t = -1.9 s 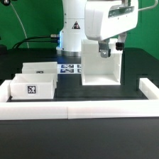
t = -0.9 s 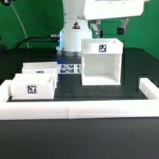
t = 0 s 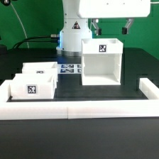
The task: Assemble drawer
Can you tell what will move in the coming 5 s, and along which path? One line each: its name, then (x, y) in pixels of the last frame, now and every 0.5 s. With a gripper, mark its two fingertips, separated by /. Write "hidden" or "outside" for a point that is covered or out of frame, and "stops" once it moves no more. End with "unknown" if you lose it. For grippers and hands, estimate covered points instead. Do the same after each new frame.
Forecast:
white drawer housing: (102, 62) (101, 62) (101, 61) (100, 61) (103, 64) (105, 67) (110, 72) (115, 76) (116, 76) (115, 74) (116, 73)
robot gripper: (100, 34)/(123, 34) (105, 38)/(122, 37) (110, 41)/(120, 41) (116, 44)/(118, 44) (118, 46)/(120, 46) (121, 49)/(123, 49) (127, 53)/(129, 52) (133, 55)/(135, 55) (136, 55)/(140, 55) (137, 54)/(141, 55) (136, 54)/(139, 55)

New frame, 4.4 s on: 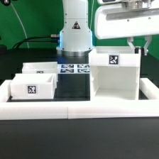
white drawer housing: (115, 74) (116, 73) (119, 72) (125, 72) (128, 72) (131, 74) (134, 77) (135, 78) stops
robot gripper: (137, 54)/(142, 55) (136, 54)/(140, 55) (136, 54)/(139, 55) (137, 54)/(140, 56) (138, 55)/(139, 56) (142, 59)/(144, 61) (146, 62)/(148, 64) (146, 61)/(150, 65) (142, 59)/(154, 67) (136, 53)/(154, 58) (131, 49)/(154, 51)

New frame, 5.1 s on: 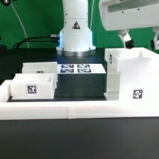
robot gripper: (130, 48)/(154, 49) (117, 46)/(151, 44) (113, 50)/(146, 45) (97, 49)/(129, 46) (80, 49)/(111, 47) (63, 52)/(93, 50) (43, 64)/(72, 64) (41, 77)/(68, 77) (42, 86)/(68, 86) (51, 87)/(61, 88) (55, 87)/(58, 87)

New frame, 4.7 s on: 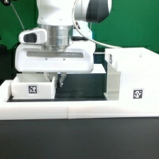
white drawer with knob: (34, 86) (36, 85) (37, 83) (41, 84) (45, 84) (49, 85) (57, 85) (64, 86) (69, 87) (74, 87) (79, 87)
robot gripper: (55, 87)/(58, 88) (56, 86)/(59, 86) (56, 85)/(59, 85) (57, 84)/(60, 84) (57, 83)/(60, 83) (57, 82)/(60, 81) (58, 83)/(59, 82) (59, 84)/(60, 82) (64, 85)/(64, 83) (69, 84)/(70, 83) (73, 85)/(73, 83)

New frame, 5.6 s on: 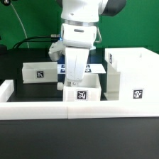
white drawer with knob: (81, 90) (82, 90) (84, 91) (90, 91) (94, 91) (95, 91) (97, 92) (99, 92) stops
robot gripper: (74, 87)/(75, 86) (75, 88)/(75, 86) (76, 88)/(76, 87) (82, 88)/(82, 87) (84, 89)/(84, 87) (85, 89)/(85, 88) (88, 90)/(88, 89) (90, 90)/(90, 89) stops

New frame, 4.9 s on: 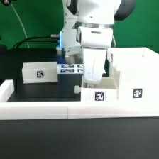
robot gripper: (90, 90)/(90, 89) (90, 91)/(90, 89) (89, 91)/(89, 89) (89, 91)/(89, 89) (89, 90)/(89, 89) (90, 90)/(89, 87) (92, 88)/(89, 79) (80, 84)/(79, 74) (65, 88)/(66, 78) (64, 93)/(65, 83) (69, 97)/(69, 86)

